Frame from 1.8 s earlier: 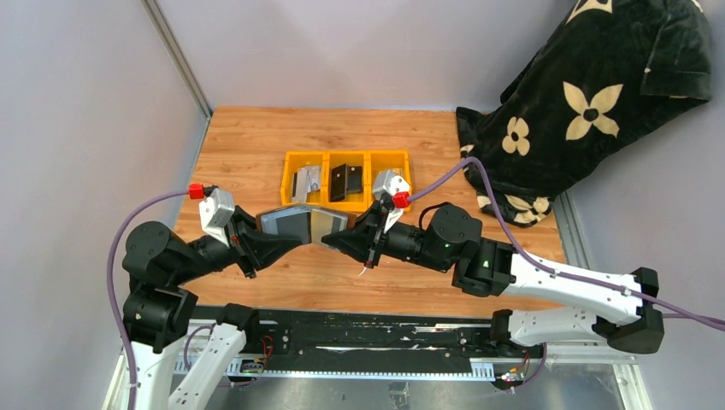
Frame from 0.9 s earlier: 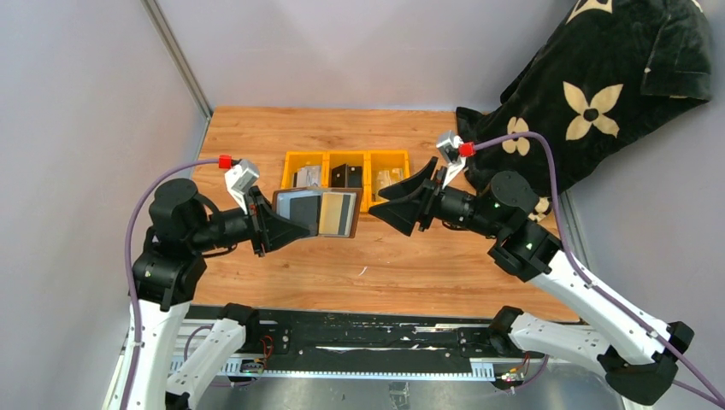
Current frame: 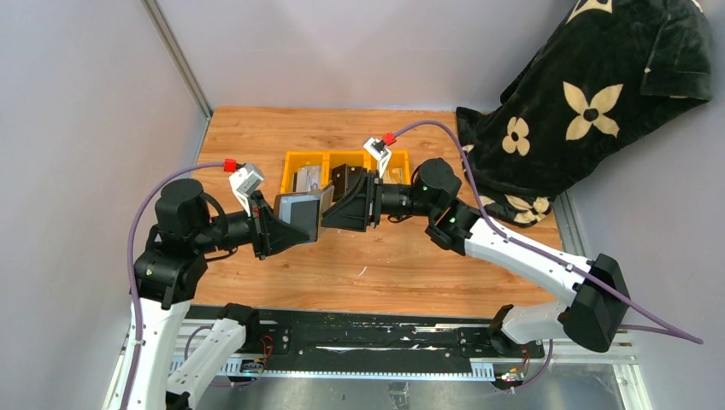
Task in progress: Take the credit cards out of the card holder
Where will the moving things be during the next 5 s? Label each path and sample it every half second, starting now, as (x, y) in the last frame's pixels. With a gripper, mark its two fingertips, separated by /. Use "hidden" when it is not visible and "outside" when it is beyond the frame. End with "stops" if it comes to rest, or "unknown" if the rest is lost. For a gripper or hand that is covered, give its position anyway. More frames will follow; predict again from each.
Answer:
black credit card: (304, 217) (305, 217) (305, 218) (306, 218) (306, 217) (305, 218) (310, 219) (317, 220) (322, 218) (343, 217) (344, 204)
gold credit card: (327, 208) (334, 211) (332, 216) (330, 219) (330, 219) (332, 224) (336, 228) (336, 226) (338, 225) (333, 213) (329, 212)
robot's left gripper: (309, 233)/(310, 235) (309, 232)/(310, 234) (310, 232)/(311, 234) (312, 231)/(313, 232) (313, 232)/(314, 233) (313, 235)/(314, 239) (315, 238)/(315, 240) (316, 236)/(316, 238) (316, 233)/(316, 233) (310, 221)/(310, 221) (295, 210)/(296, 210)
robot's right gripper: (321, 222)/(322, 216) (316, 229)/(315, 225) (317, 232)/(317, 227) (314, 234)/(313, 230) (317, 233)/(314, 230) (313, 231)/(312, 230) (317, 230)/(317, 230) (326, 236)/(326, 235) (321, 230)/(321, 229) (351, 222)/(351, 222) (365, 185)/(365, 185)

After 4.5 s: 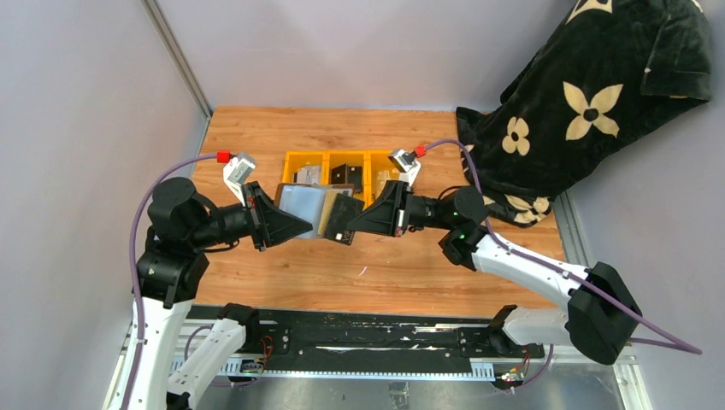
folding card holder: (314, 212) (311, 211) (309, 211) (306, 211) (306, 202) (307, 193) (306, 193) (304, 198) (315, 233) (307, 261) (308, 257)
black credit card: (343, 219) (344, 206) (345, 192) (346, 179) hidden hidden hidden hidden (341, 182) stops
gold credit card: (333, 213) (329, 212) (326, 211) (322, 211) (326, 201) (330, 192) (329, 191) (326, 195) (324, 223) (314, 249) (313, 244)
robot's left gripper: (312, 223)/(312, 224) (295, 209)/(296, 209) (297, 216)/(298, 216) (302, 223)/(303, 224) (304, 219)/(304, 219) (307, 206)/(308, 207) (308, 204)/(308, 205) (301, 196)/(311, 216) (287, 200)/(304, 237) (306, 234)/(312, 260) (311, 253)/(312, 254)
robot's right gripper: (347, 224)/(347, 224) (367, 187)/(367, 187) (351, 183)/(351, 183) (344, 178)/(348, 179) (347, 165)/(362, 164) (369, 211)/(372, 200) (336, 216)/(335, 202) (329, 199)/(329, 199) (329, 228)/(329, 228) (317, 257)/(317, 256) (323, 259)/(323, 245)

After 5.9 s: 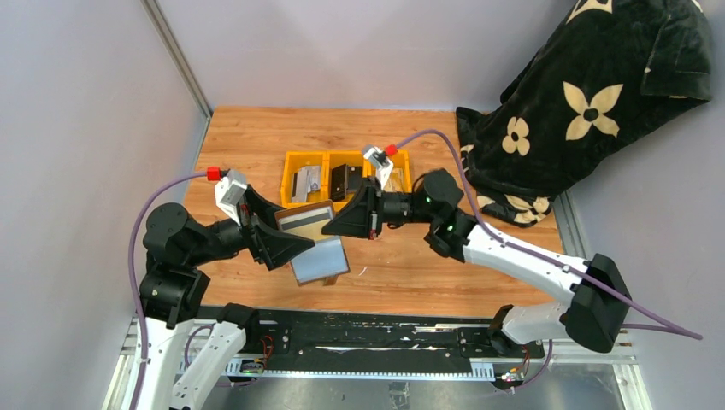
folding card holder: (313, 242) (333, 264) (333, 266) (329, 248) (322, 217) (322, 218) (319, 216) (318, 219) (318, 227) (312, 227) (311, 228)
gold credit card: (308, 227) (317, 255) (316, 258) (313, 244) (308, 219) (308, 219) (304, 219) (303, 222) (305, 228) stops
robot's left gripper: (306, 218)/(314, 241) (316, 246)/(318, 257) (320, 264)/(320, 265) (320, 242)/(321, 243) (317, 218)/(317, 218) (317, 221)/(317, 221) (314, 219)/(315, 219) (316, 224)/(316, 226) (318, 233)/(318, 234) stops
robot's right gripper: (321, 229)/(321, 229) (326, 251)/(326, 251) (320, 254)/(320, 254) (338, 214)/(346, 204) (325, 221)/(332, 216) (316, 217)/(320, 214) (312, 212)/(315, 210) (313, 212)/(313, 212) (325, 217)/(325, 217) (314, 211)/(319, 209) (309, 211)/(310, 210)

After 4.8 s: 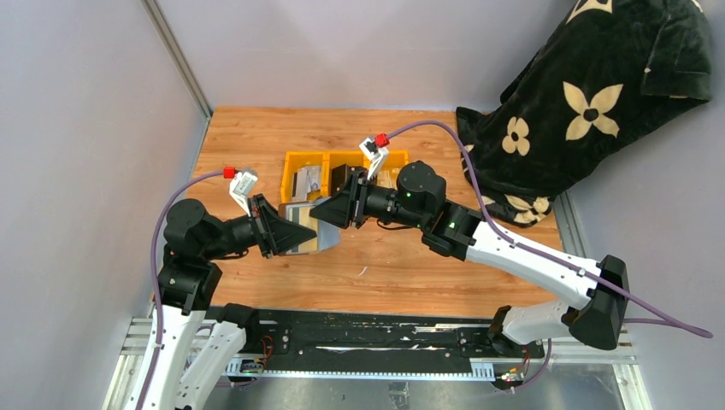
folding card holder: (309, 227) (313, 230) (317, 232) (310, 232) (315, 233) (314, 237) (313, 238) (314, 235) (316, 234) (320, 234) (325, 246)
gold credit card: (304, 229) (300, 236) (309, 236) (307, 236) (307, 237) (306, 240) (311, 241) (344, 225) (386, 189) stops
robot's right gripper: (310, 213)/(315, 210) (305, 214)/(305, 214) (327, 218)/(327, 218) (329, 225)/(330, 223) (327, 223)/(329, 216) (313, 230)/(314, 226) (316, 227)/(316, 227) (346, 219)/(346, 219) (403, 177)/(403, 177) (397, 161)/(397, 161) (385, 169)/(389, 169)

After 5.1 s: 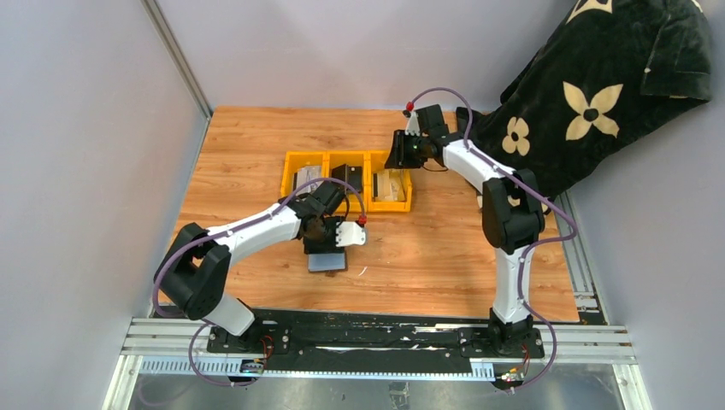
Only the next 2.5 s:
robot's left gripper: (322, 234)/(321, 248) (330, 241)/(329, 262) (298, 220)/(308, 249) (264, 211)/(291, 222) (254, 197)/(284, 202) (254, 189)/(285, 193)
robot's right gripper: (385, 166)/(394, 166) (398, 155)/(414, 154) (452, 188)/(480, 191) (502, 212)/(531, 222) (491, 211)/(519, 218) (485, 205)/(515, 210)

